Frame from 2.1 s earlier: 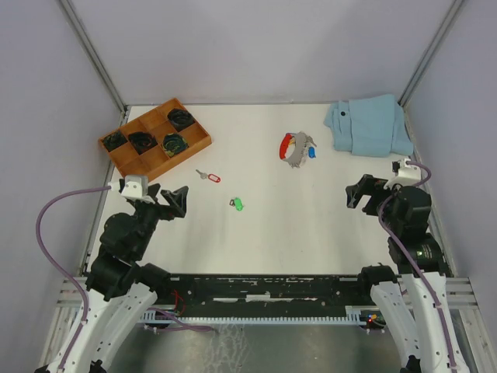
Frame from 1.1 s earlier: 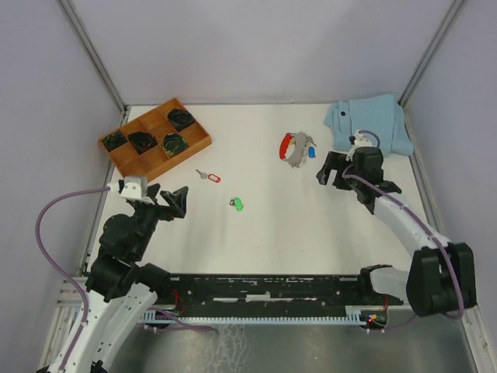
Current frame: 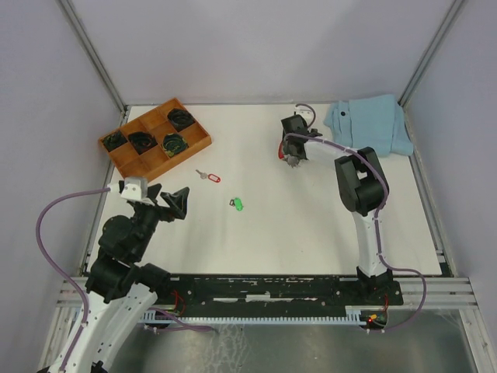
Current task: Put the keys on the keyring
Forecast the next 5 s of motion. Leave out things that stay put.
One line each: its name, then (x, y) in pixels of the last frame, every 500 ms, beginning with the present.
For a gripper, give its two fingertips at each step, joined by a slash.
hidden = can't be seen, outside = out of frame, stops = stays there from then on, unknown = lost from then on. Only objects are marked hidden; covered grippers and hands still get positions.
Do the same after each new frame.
large metal keyring with red handle and tagged keys: (296, 149) (297, 158) (304, 191) (292, 210) (285, 220) stops
robot's left gripper: (162, 184)/(186, 186) (165, 183)/(189, 187) (188, 187)/(208, 192) (214, 207)/(229, 206) (231, 216)/(244, 216) (252, 221)/(264, 222) (273, 229)/(279, 231) (259, 220)/(264, 222) (245, 217)/(253, 219) (247, 219)/(255, 221) (246, 221)/(254, 224)
robot's right gripper: (291, 150)/(308, 151) (297, 158)/(309, 159) (304, 190)/(316, 191) (295, 213)/(307, 213) (280, 225)/(300, 221) (293, 215)/(312, 209) (296, 216)/(310, 212) (291, 222)/(301, 218) (290, 213)/(297, 210) (289, 217)/(295, 214) (290, 217)/(292, 215)

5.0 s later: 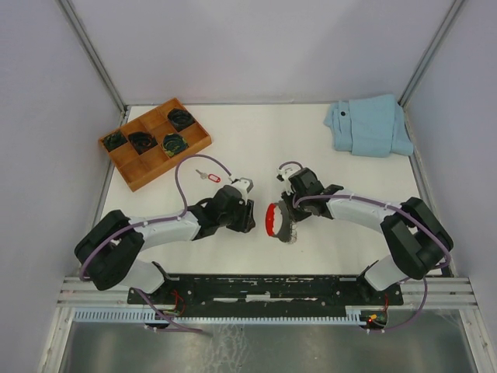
large metal keyring with red handle and tagged keys: (283, 218) (279, 220) (274, 218) (269, 218) (266, 218) (264, 219) (264, 219) (263, 217) (264, 213) (270, 205) (267, 191)
robot's left gripper: (246, 221)/(254, 224) (246, 219)/(255, 222) (254, 216)/(262, 218) (255, 219)/(264, 223) (259, 219)/(269, 223) (266, 222)/(274, 226) (268, 227)/(274, 230) (264, 225)/(270, 228) (257, 222)/(264, 227) (262, 210)/(269, 219) (260, 197)/(267, 206)
robot's right gripper: (290, 217)/(292, 216) (290, 214)/(290, 214) (282, 209)/(282, 209) (278, 210)/(278, 210) (275, 211)/(275, 211) (274, 212)/(274, 212) (272, 210)/(272, 210) (274, 207)/(277, 204) (279, 203)/(290, 194) (291, 195)/(306, 186) (288, 205)/(301, 195)

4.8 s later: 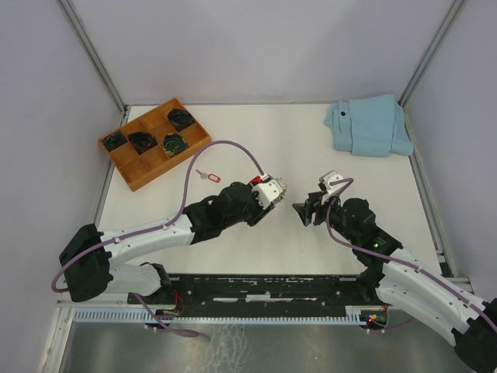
large metal keyring with red handle and tagged keys: (267, 192) (267, 190) (268, 191) (269, 192) (270, 193) (271, 194) (270, 208) (269, 220) (266, 222) (261, 225) (257, 228)
robot's left gripper: (261, 199)/(267, 208) (261, 196)/(268, 205) (261, 199)/(269, 208) (263, 200)/(270, 209) (264, 201)/(271, 210) (264, 201)/(271, 209) (263, 207)/(270, 214) (260, 223)/(267, 229) (255, 229)/(262, 233) (247, 231)/(255, 235) (245, 233)/(253, 236)
robot's right gripper: (293, 204)/(307, 194) (284, 206)/(292, 199) (280, 204)/(283, 201) (278, 205)/(279, 204) (276, 204)/(277, 202) (278, 205)/(279, 204) (281, 208)/(283, 206) (281, 220)/(283, 218) (276, 226)/(279, 223) (263, 225)/(266, 222) (262, 228)/(264, 227)

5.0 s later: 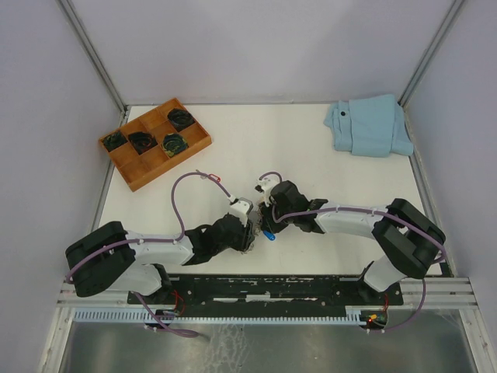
robot's left gripper: (245, 233)/(253, 236) (246, 233)/(254, 236) (246, 233)/(254, 237) (246, 233)/(254, 237) (246, 234)/(253, 237) (243, 226)/(252, 228) (242, 225)/(249, 226) (246, 232)/(250, 233) stops

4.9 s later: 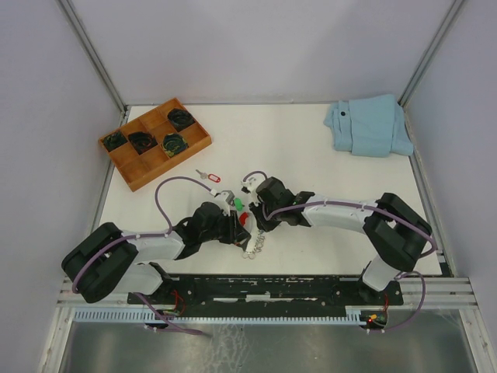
large metal keyring with red handle and tagged keys: (252, 232) (252, 232) (253, 229) (256, 228) (265, 225) (267, 227) (265, 228) (260, 230) (258, 231) stops
robot's left gripper: (245, 234)/(249, 234) (245, 233)/(249, 234) (252, 227)/(257, 228) (251, 222)/(256, 224) (248, 205)/(255, 214) (244, 197)/(254, 212) (251, 205)/(259, 221) (258, 219)/(260, 227) (263, 220)/(263, 224) (264, 224)/(264, 224) (261, 224)/(261, 224)
robot's right gripper: (259, 226)/(260, 225) (262, 224)/(262, 224) (262, 218)/(262, 218) (264, 221)/(264, 221) (267, 215)/(267, 215) (267, 212)/(267, 212) (265, 216)/(265, 216) (264, 220)/(264, 220) (263, 222)/(263, 222) (263, 223)/(263, 223) (266, 219)/(267, 213)

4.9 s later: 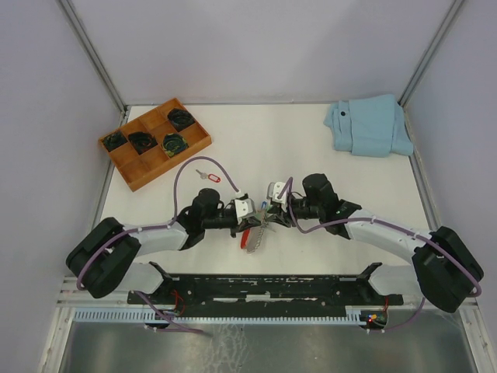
large metal keyring with red handle and tagged keys: (255, 231) (255, 231) (259, 233) (262, 237) (263, 238) (263, 239) (261, 239) (259, 236) stops
robot's left gripper: (261, 223)/(261, 223) (261, 224)/(261, 224) (260, 224)/(260, 224) (260, 224)/(260, 224) (262, 223)/(262, 223) (263, 224)/(263, 224) (263, 226)/(263, 226) (263, 218)/(264, 222) (254, 210)/(258, 217) (257, 216)/(262, 224) (262, 224)/(263, 229)
robot's right gripper: (266, 219)/(267, 213) (267, 224)/(269, 218) (267, 221)/(268, 219) (276, 214)/(279, 210) (267, 222)/(267, 218) (264, 224)/(264, 222) (263, 225)/(263, 225) (265, 224)/(265, 224) (270, 225)/(270, 225) stops

